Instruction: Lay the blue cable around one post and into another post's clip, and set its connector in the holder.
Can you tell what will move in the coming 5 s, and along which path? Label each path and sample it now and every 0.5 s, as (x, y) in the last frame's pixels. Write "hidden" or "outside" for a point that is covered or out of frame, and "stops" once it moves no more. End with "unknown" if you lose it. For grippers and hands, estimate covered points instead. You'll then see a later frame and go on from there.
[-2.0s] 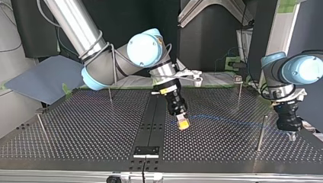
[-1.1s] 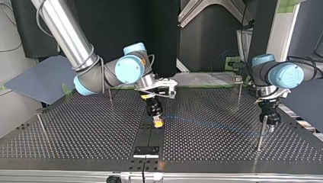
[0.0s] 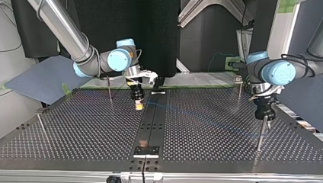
blue cable: (218, 124) (212, 120) (205, 116) (200, 113) (197, 111) (194, 108) (191, 108) (189, 109) (189, 104) stops
robot's left gripper: (267, 127) (263, 125) (265, 124) (259, 123) (255, 122) stops
robot's right gripper: (140, 104) (136, 95) (117, 90) (103, 82) (87, 75) (70, 75) (60, 71) (58, 67) (60, 62) (63, 55) (64, 55)

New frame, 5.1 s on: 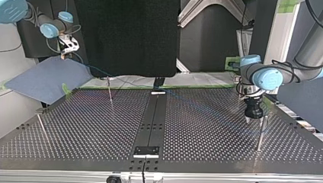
blue cable: (192, 104) (193, 103) (194, 103) (196, 103) (199, 102) (201, 102) stops
robot's left gripper: (255, 124) (253, 121) (238, 111) (237, 101) (233, 102) (238, 107) (247, 109) (250, 109) (254, 106) (259, 107) (256, 110)
robot's right gripper: (66, 56) (72, 66) (73, 66) (74, 67) (75, 67) (76, 68) stops

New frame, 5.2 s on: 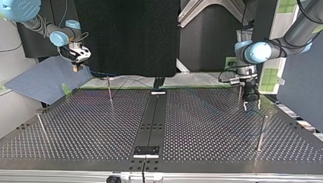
robot's left gripper: (252, 109) (252, 104) (251, 101) (254, 95) (261, 94) (270, 91) (275, 97) (305, 103) outside (301, 113) (285, 101)

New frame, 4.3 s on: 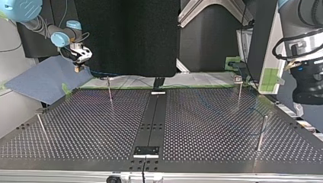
robot's left gripper: (316, 115) (287, 106) (281, 96) (272, 88) (271, 79) (269, 72) (277, 69) (278, 69) (262, 72) (231, 72) (211, 74)

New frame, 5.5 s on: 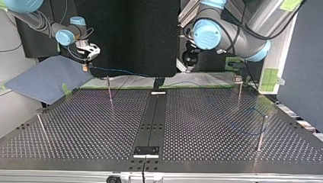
robot's left gripper: (187, 68) (170, 63) (153, 65) (135, 61) (134, 63) (131, 73) (133, 75) (137, 71) (142, 66) (147, 62) (143, 68)

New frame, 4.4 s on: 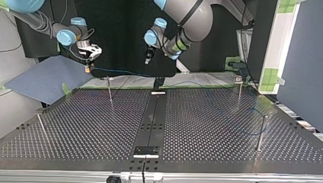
robot's left gripper: (147, 61) (143, 67) (145, 69) (145, 69) (145, 74) (147, 73) (146, 75) (147, 76) stops

